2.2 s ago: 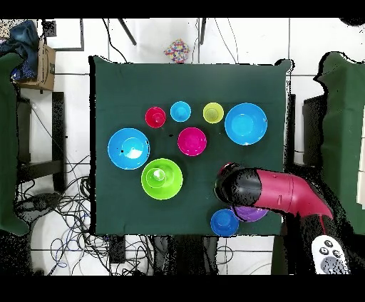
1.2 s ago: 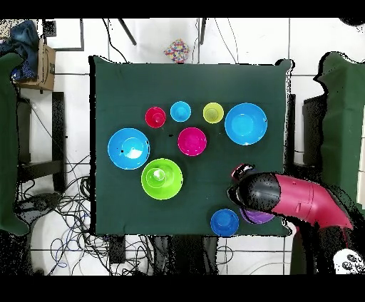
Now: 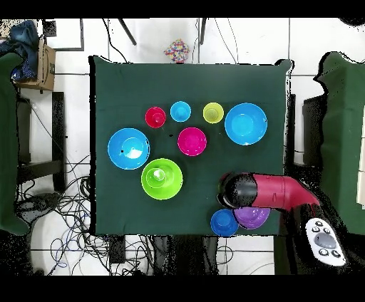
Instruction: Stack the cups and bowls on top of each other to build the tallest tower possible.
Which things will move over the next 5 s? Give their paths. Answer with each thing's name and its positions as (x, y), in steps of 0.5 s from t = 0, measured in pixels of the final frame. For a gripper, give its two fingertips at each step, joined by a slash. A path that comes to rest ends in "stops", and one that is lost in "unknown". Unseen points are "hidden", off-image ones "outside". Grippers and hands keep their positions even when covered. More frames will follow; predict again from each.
large purple bowl: (252, 208) (251, 210) (253, 209) (257, 207) (261, 203) (262, 198) (263, 196) (263, 194) (264, 193) (263, 193) (261, 192)
gripper: (236, 188)/(236, 188) (235, 190)/(235, 190) (239, 190)/(239, 190) (243, 186)/(243, 186) (249, 182)/(249, 182) (250, 176)/(250, 176) (251, 174)/(251, 174) (251, 173)/(251, 173) (252, 172)/(252, 172) (252, 171)/(252, 171) (249, 170)/(249, 170)

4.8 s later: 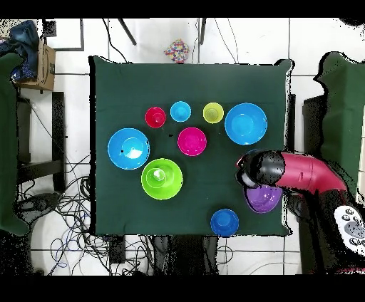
large purple bowl: (262, 192) (260, 191) (251, 185) (246, 183) stops
gripper: (250, 171)/(250, 171) (248, 170)/(248, 170) (245, 166)/(254, 174) (245, 166)/(254, 174) (245, 166)/(253, 174) (245, 165)/(254, 173) (245, 165)/(254, 172) (249, 161)/(258, 169) (248, 153)/(257, 161) stops

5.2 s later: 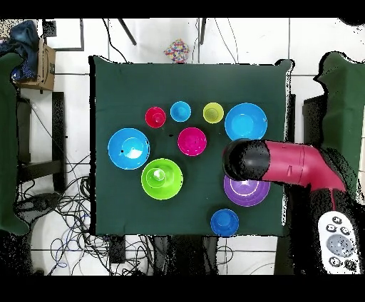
gripper: (247, 152)/(257, 160) (236, 157)/(246, 165) (217, 160)/(227, 167) (208, 162)/(218, 169) (200, 160)/(210, 168) (203, 158)/(213, 166) (205, 158)/(215, 166) (206, 157)/(215, 166) (209, 157)/(218, 166) (213, 156)/(222, 165) (213, 156)/(222, 165)

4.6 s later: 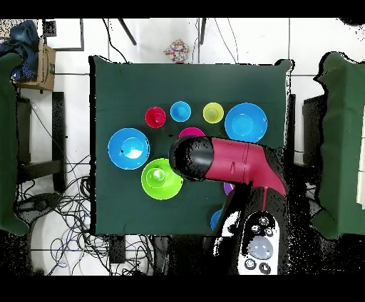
gripper: (212, 156)/(222, 165) (214, 156)/(223, 165) (214, 156)/(223, 165) (213, 155)/(223, 164) (208, 155)/(218, 164) (193, 157)/(203, 165) (184, 161)/(193, 169) (194, 161)/(203, 170) (221, 162)/(229, 173) (232, 159)/(239, 170) (227, 155)/(234, 166)

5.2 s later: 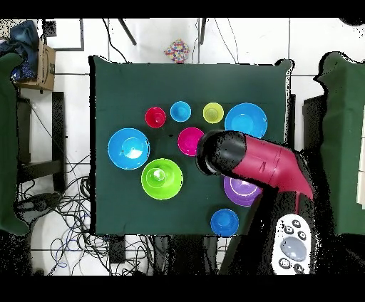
gripper: (225, 154)/(232, 165) (214, 153)/(222, 163) (208, 154)/(216, 164) (227, 154)/(234, 164) (233, 159)/(241, 168) (222, 163)/(230, 172) (217, 165)/(225, 174) (218, 167)/(226, 176) (220, 163)/(228, 171) (220, 158)/(228, 166) (210, 156)/(218, 164)

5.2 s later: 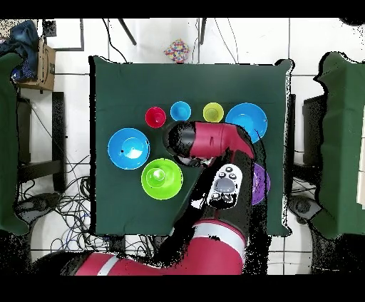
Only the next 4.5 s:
gripper: (206, 155)/(214, 162) (200, 149)/(208, 157) (199, 145)/(206, 153) (196, 143)/(204, 151) (193, 141)/(201, 149) (192, 133)/(200, 140) (192, 139)/(199, 146) (190, 143)/(197, 151) (189, 149)/(196, 157) (191, 152)/(198, 160)

